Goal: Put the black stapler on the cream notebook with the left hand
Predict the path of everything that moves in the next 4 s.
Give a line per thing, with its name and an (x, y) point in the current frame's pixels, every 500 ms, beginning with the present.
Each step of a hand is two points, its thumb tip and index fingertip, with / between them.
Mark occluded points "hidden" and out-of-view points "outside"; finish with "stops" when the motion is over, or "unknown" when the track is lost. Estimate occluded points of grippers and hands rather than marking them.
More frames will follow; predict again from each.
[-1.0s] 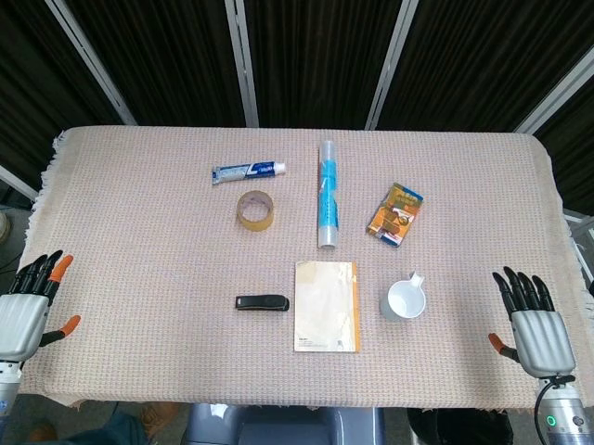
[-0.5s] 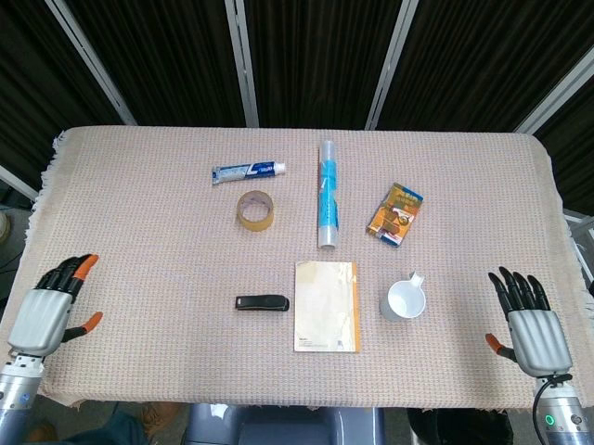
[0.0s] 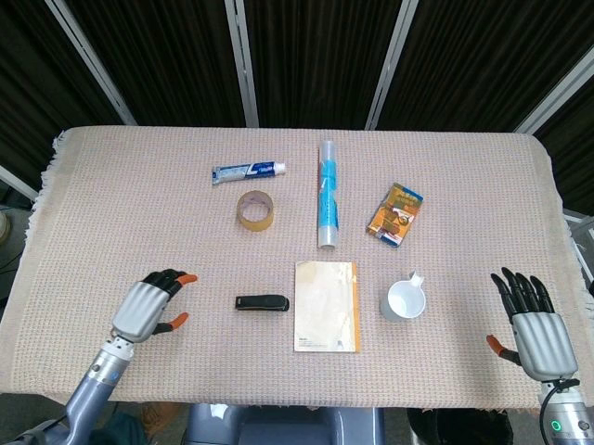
black stapler: (263, 302) (263, 302) (264, 301) (270, 301) (277, 304) (280, 309) (308, 308) (326, 307) (332, 309)
left robot hand: (187, 315)/(196, 277) (239, 319)/(253, 288) (253, 309)/(262, 288) (264, 306)/(269, 289) (269, 310)/(272, 293) (271, 315)/(274, 298) (301, 315)/(305, 297) (320, 312)/(325, 296) (326, 312)/(331, 299)
right robot hand: (488, 337)/(492, 274) (495, 339)/(503, 275) (495, 343)/(502, 279) (495, 345)/(502, 281) (494, 345)/(501, 282) (494, 344)/(502, 280) (496, 345)/(505, 280) stops

